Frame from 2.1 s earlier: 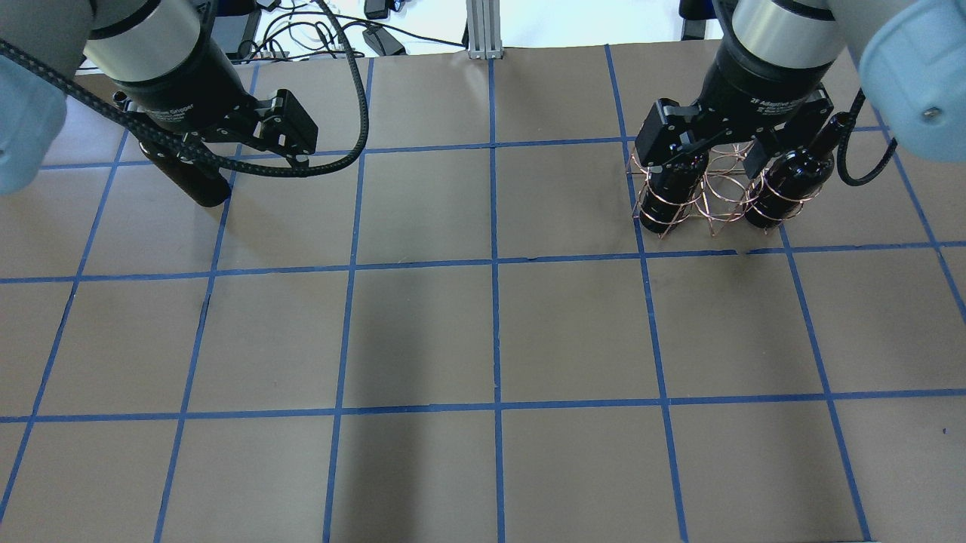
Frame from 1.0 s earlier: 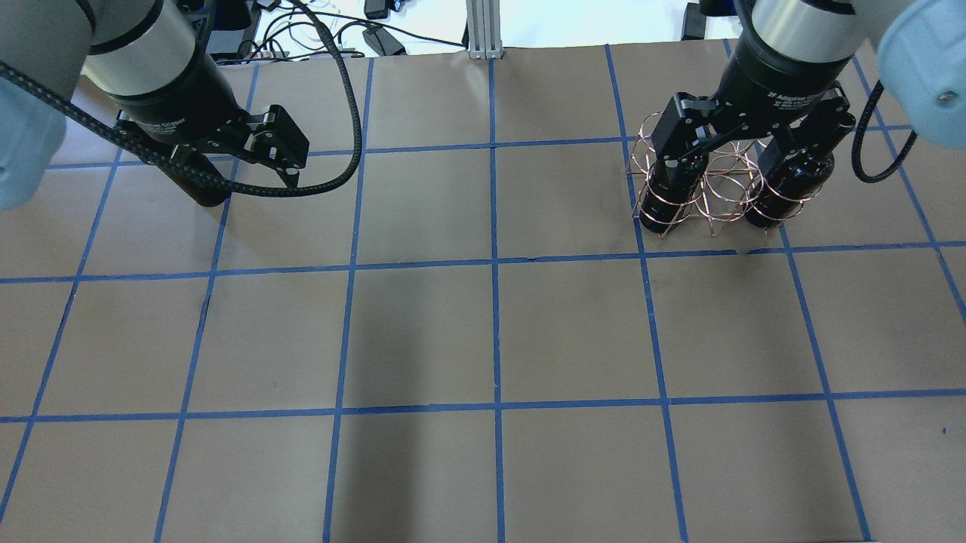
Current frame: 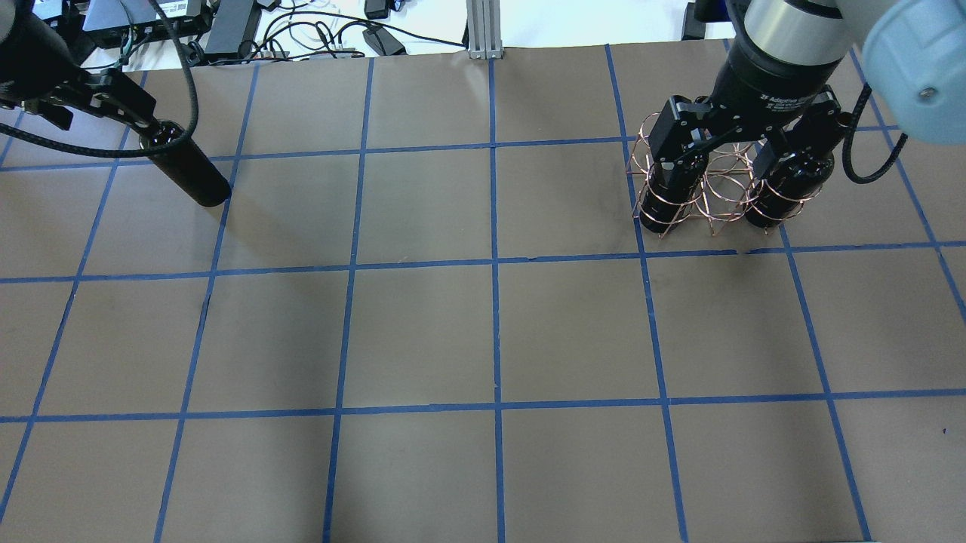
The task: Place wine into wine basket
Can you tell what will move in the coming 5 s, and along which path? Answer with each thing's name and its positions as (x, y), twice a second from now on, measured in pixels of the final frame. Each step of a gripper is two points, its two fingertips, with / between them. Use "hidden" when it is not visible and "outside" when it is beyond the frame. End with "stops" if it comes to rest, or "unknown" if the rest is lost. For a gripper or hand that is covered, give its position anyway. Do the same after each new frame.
dark wine bottle: (181, 160) (181, 160) (181, 160) (181, 160) (181, 160) (181, 160) (187, 156) (220, 157) (313, 193) (398, 233) (438, 254)
robot's left gripper: (74, 120)/(151, 129) (43, 98)/(116, 101) (77, 93)/(138, 92) (90, 92)/(145, 91) (105, 101)/(156, 100) (121, 106)/(152, 105) (129, 106)/(149, 106) (164, 96)/(185, 95) (263, 137)/(286, 133) (369, 185)/(392, 176) (415, 215)/(437, 204)

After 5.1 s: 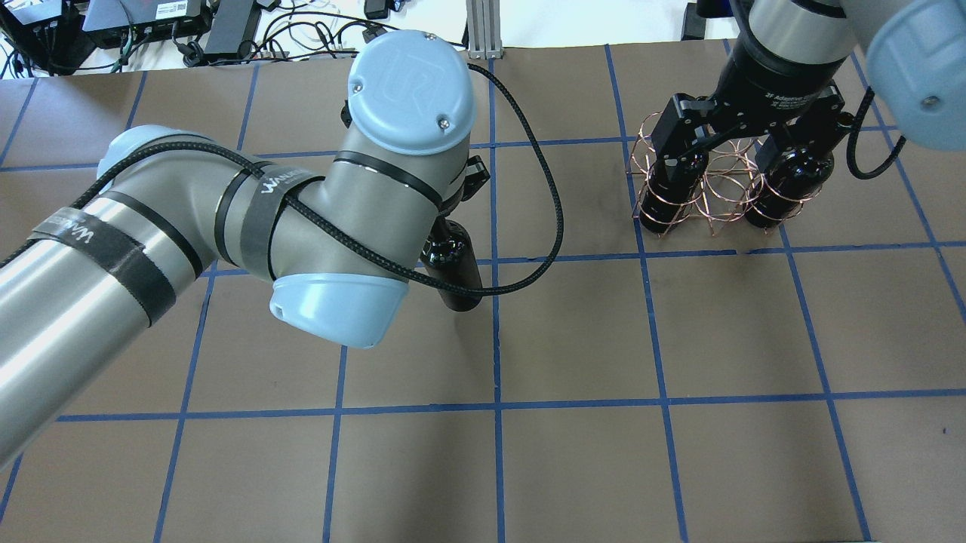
dark wine bottle: (450, 259) (459, 263) (468, 266) stops
robot's left gripper: (419, 218)/(441, 207) (425, 220)/(446, 208) (437, 226)/(457, 214) (440, 227)/(460, 215) (425, 230)/(476, 200) (381, 188)/(445, 158) (256, 151)/(331, 132) (174, 168)/(254, 157) (179, 188)/(260, 183) (182, 189)/(263, 185) (188, 179)/(269, 172)
robot's right gripper: (674, 173)/(757, 165) (685, 170)/(768, 164) (689, 169)/(772, 164) (689, 169)/(773, 164) (689, 171)/(773, 166) (688, 163)/(772, 159) (688, 174)/(772, 168) (659, 165)/(737, 152) (550, 175)/(624, 161) (478, 207)/(550, 193) (447, 221)/(518, 209)

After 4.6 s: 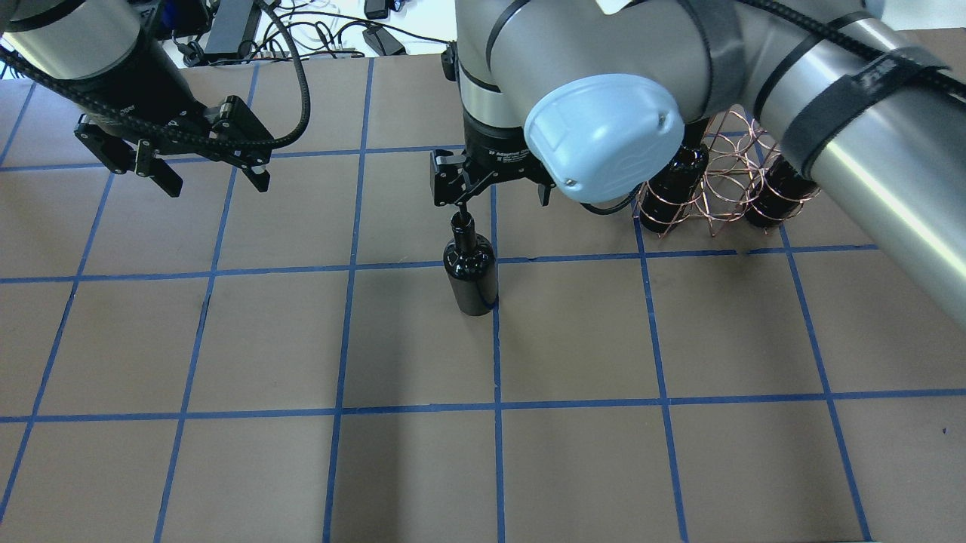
dark wine bottle: (471, 268) (471, 268) (471, 268) (471, 268) (471, 268) (471, 268) (471, 268) (468, 267) (473, 263) (524, 244) (596, 218)
robot's left gripper: (184, 188)/(265, 183) (183, 178)/(266, 172) (175, 180)/(259, 175) (174, 188)/(257, 184) (175, 196)/(257, 192) (172, 199)/(255, 195) stops
robot's right gripper: (470, 211)/(543, 198) (446, 222)/(516, 209) (443, 220)/(506, 209) (449, 232)/(505, 222) (451, 235)/(504, 225) (449, 234)/(499, 225) (450, 236)/(489, 230) (458, 235)/(480, 231) (462, 230)/(485, 225) (483, 214)/(506, 208) (563, 174)/(587, 167)

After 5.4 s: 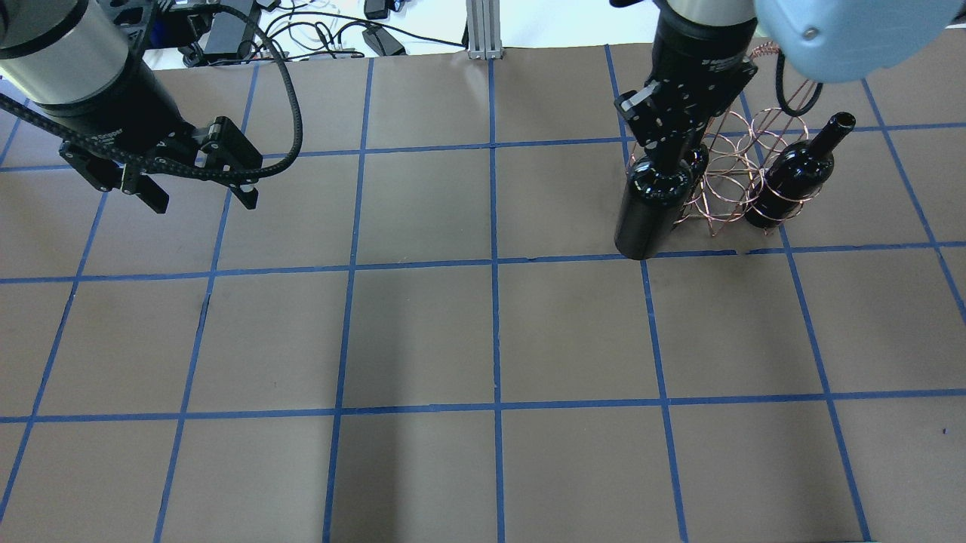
dark wine bottle: (657, 196) (755, 173) (799, 151) (792, 133) (774, 118) (764, 122) (760, 135) (759, 139) (753, 145) (749, 148) (745, 155)
robot's right gripper: (656, 154)/(681, 144) (770, 128)/(795, 114) (832, 100)/(857, 85) (814, 83)/(836, 69) (796, 73)/(817, 59) (784, 75)/(805, 63) (779, 85)/(799, 73) (777, 90)/(797, 78) (771, 95)/(790, 83) (762, 99)/(780, 87) (757, 110)/(775, 99)

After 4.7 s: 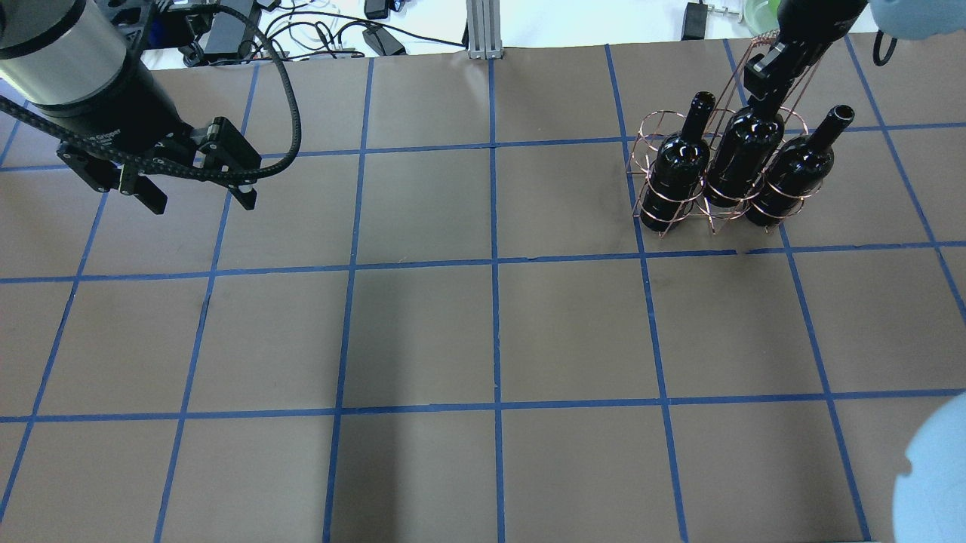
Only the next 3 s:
dark wine bottle: (747, 149) (743, 160) (739, 167) (734, 172) stops
robot's right gripper: (760, 103)/(778, 91) (757, 113)/(774, 102) (755, 126)/(772, 115) (753, 135)/(770, 124) (751, 133)/(790, 108) (767, 117)/(837, 88) (721, 132)/(812, 132)

